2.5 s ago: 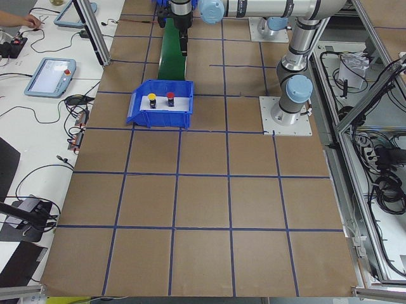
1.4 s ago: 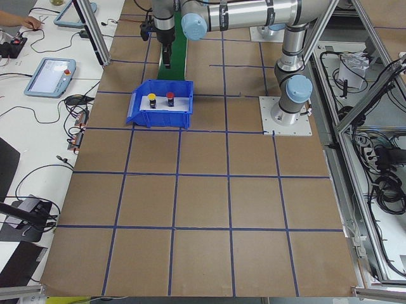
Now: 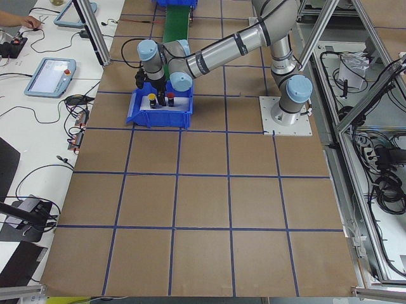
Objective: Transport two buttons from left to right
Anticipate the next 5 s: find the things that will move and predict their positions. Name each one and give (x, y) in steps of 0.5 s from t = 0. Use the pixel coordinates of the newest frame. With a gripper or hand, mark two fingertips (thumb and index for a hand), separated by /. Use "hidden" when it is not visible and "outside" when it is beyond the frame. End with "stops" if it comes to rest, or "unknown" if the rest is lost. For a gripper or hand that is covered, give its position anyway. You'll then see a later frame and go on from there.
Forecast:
red push button: (171, 99) (171, 99) (171, 99) (170, 99) (168, 91) (164, 71) (164, 67) (165, 69) stops
person's hand: (36, 20)/(41, 23) (35, 16)/(39, 13) (32, 12)/(34, 4) (6, 14)/(8, 11) (31, 19)/(36, 21) (35, 19)/(40, 22) stops
robot's left gripper: (164, 106)/(164, 92) (169, 107)/(169, 93) (172, 104)/(170, 93) (171, 101)/(170, 96) (169, 96)/(168, 90) (162, 75)/(162, 69) (161, 67)/(162, 62) (163, 70)/(163, 65) (166, 73)/(167, 68) (165, 72)/(165, 61) (157, 72)/(156, 59)

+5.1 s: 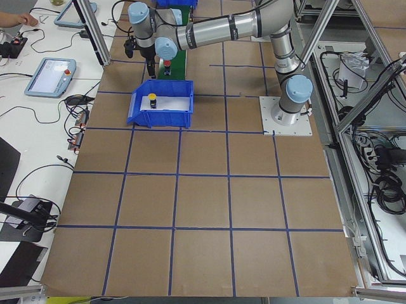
red push button: (167, 68) hidden hidden hidden hidden hidden hidden hidden (169, 55) hidden hidden
yellow push button: (152, 101) (152, 101) (152, 101) (152, 101) (152, 100) (152, 99) (151, 98) (154, 89) (159, 73) (163, 72) (166, 70)
person's hand: (35, 19)/(40, 22) (27, 19)/(34, 20) (21, 19)/(29, 19) (30, 20)/(37, 22) (37, 22)/(45, 25) (37, 22)/(45, 25) (37, 22)/(45, 25) (37, 22)/(45, 25) (35, 21)/(42, 23) (26, 16)/(33, 16) (17, 10)/(24, 9)
robot's left gripper: (155, 76)/(155, 62) (150, 100)/(150, 86) (153, 106)/(154, 92) (152, 107)/(153, 94) (152, 107)/(153, 94) (154, 107)/(154, 96) (153, 102)/(154, 97) (152, 96)/(153, 90) (162, 73)/(162, 68) (165, 66)/(166, 62) (167, 71)/(168, 66)
robot's right gripper: outside outside outside outside outside outside outside outside outside outside (186, 2)/(172, 0)

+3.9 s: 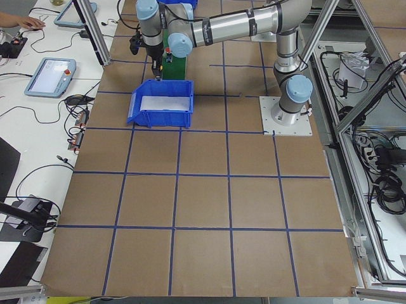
red push button: (169, 55) hidden hidden hidden hidden (170, 48) hidden hidden hidden (171, 41) (171, 40)
yellow push button: (159, 73) (162, 72) (165, 70) (166, 69) (167, 68) (167, 67) (167, 65) (167, 64) (167, 62) (168, 60) (168, 59)
person's hand: (37, 22)/(45, 25) (28, 17)/(36, 18) (20, 12)/(27, 11) (20, 12)/(26, 11) (29, 16)/(34, 18) (35, 19)/(40, 22) (35, 19)/(40, 22) (35, 19)/(40, 22) (35, 19)/(40, 22) (29, 19)/(34, 21) (15, 18)/(20, 17)
robot's left gripper: (158, 79)/(159, 73) (165, 66)/(166, 62) (167, 70)/(168, 65) (167, 72)/(168, 67) (163, 71)/(165, 59) (160, 67)/(162, 55) (173, 59)/(175, 45) (183, 54)/(183, 40) (185, 58)/(186, 45) stops
robot's right gripper: outside outside (185, 1)/outside stops

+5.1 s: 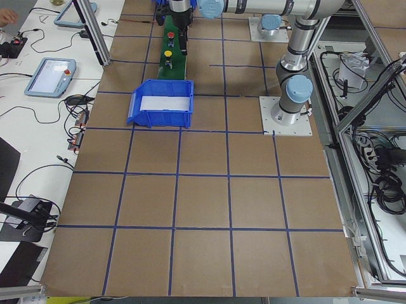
red push button: (171, 39) (171, 38) (171, 37) (171, 35) (171, 34) (172, 33) (172, 31) (172, 30) (172, 29) stops
yellow push button: (168, 58) (168, 57) (168, 55) (168, 53) (169, 52) (169, 50) (169, 49) (170, 48) (170, 46) stops
person's hand: (13, 18)/(18, 16) (23, 20)/(28, 20) (31, 21)/(36, 24) (19, 16)/(24, 16) (9, 14)/(14, 12) (12, 24)/(16, 23) (15, 34)/(18, 34) (16, 37)/(18, 37) stops

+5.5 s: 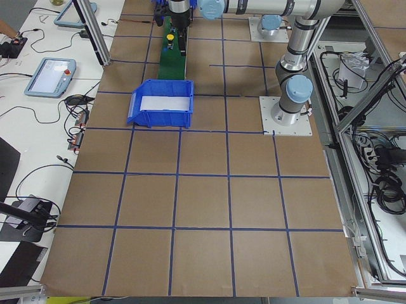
yellow push button: (170, 41) (170, 40) (170, 38) (171, 37) (171, 36) (171, 34) (171, 33) (171, 32) (171, 30) stops
robot's right gripper: (180, 3)/(167, 1) (180, 2)/(167, 1) (180, 3)/(167, 3) (181, 6)/(168, 5) (181, 7)/(168, 6) (182, 9)/(169, 8) (181, 12)/(168, 11) (181, 13)/(168, 12) (182, 15)/(168, 14) (180, 13)/(170, 13) (177, 10)/(171, 9)

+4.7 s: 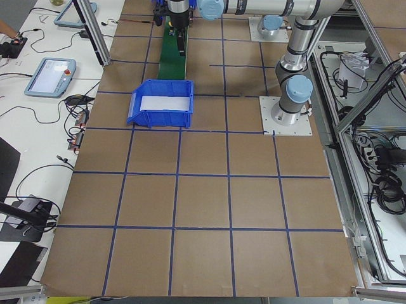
robot's right gripper: (179, 13)/(171, 12) (176, 5)/(170, 4) outside outside outside outside outside outside outside (177, 4)/(164, 3) (180, 9)/(167, 8)

